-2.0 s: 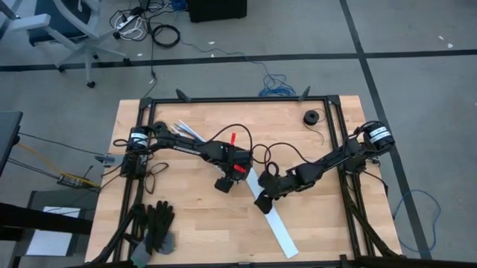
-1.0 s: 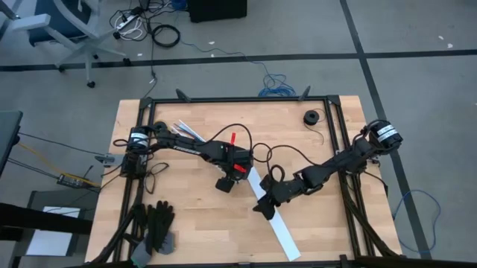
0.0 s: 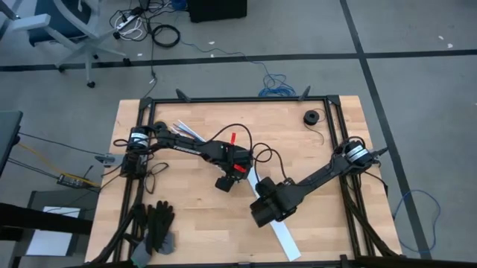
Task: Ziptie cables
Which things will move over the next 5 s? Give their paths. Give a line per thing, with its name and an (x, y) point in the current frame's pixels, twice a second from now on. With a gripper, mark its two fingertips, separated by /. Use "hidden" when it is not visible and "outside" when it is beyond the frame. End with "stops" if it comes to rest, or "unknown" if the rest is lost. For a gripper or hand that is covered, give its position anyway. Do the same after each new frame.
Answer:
robot's right gripper: (265, 197)/(274, 190) (258, 200)/(268, 193) (260, 206)/(270, 197) (259, 208)/(273, 198) (263, 207)/(275, 199) stops

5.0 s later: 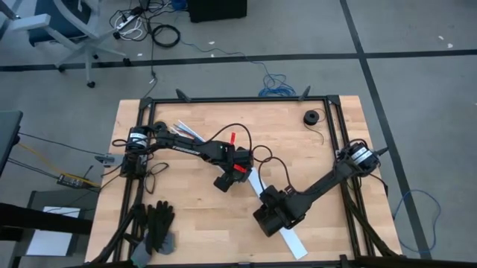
robot's right gripper: (265, 204)/(272, 198) (262, 204)/(273, 195) (263, 207)/(274, 198) (266, 206)/(273, 201) (267, 205)/(272, 200) (268, 205)/(271, 202) (262, 210)/(270, 203) (261, 209)/(271, 201) (261, 211)/(271, 203) (273, 205)/(282, 198) (271, 206)/(279, 198)

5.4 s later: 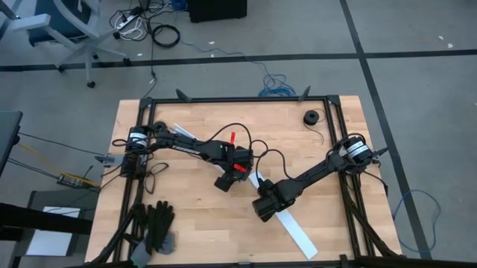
robot's right gripper: (272, 205)/(280, 198) (272, 205)/(280, 198) (272, 203)/(279, 196) (271, 206)/(278, 198) (266, 204)/(272, 196) stops

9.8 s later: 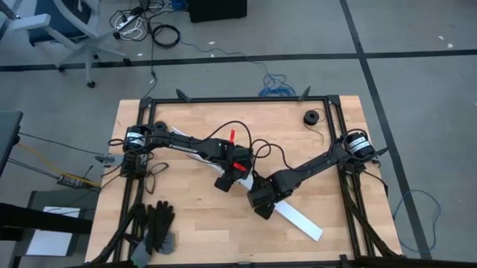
robot's left gripper: (240, 170)/(236, 179) (239, 160)/(236, 169) (240, 159)/(237, 169) (243, 159)/(240, 169) (236, 161)/(235, 172) (234, 167)/(234, 178) (235, 169)/(234, 179) (235, 169)/(234, 180) (236, 165)/(236, 176) (234, 160)/(234, 170) (228, 163)/(230, 172)
robot's right gripper: (267, 202)/(272, 194) (271, 201)/(276, 193) (272, 203)/(278, 194) (267, 199)/(274, 191) (264, 198)/(270, 190) (264, 197)/(272, 187) (261, 194)/(269, 185) (278, 187)/(286, 178) (276, 180)/(281, 172) (272, 171)/(278, 163) (272, 173)/(276, 165)

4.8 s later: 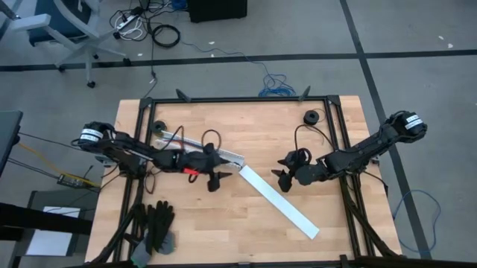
robot's left gripper: (230, 163)/(232, 172) (227, 162)/(228, 172) (229, 154)/(229, 164) (233, 144)/(231, 154) (234, 142)/(233, 152) (235, 146)/(234, 156) (233, 153)/(232, 163) (233, 152)/(232, 162) (244, 148)/(244, 158) (245, 145)/(246, 154) (239, 148)/(241, 159)

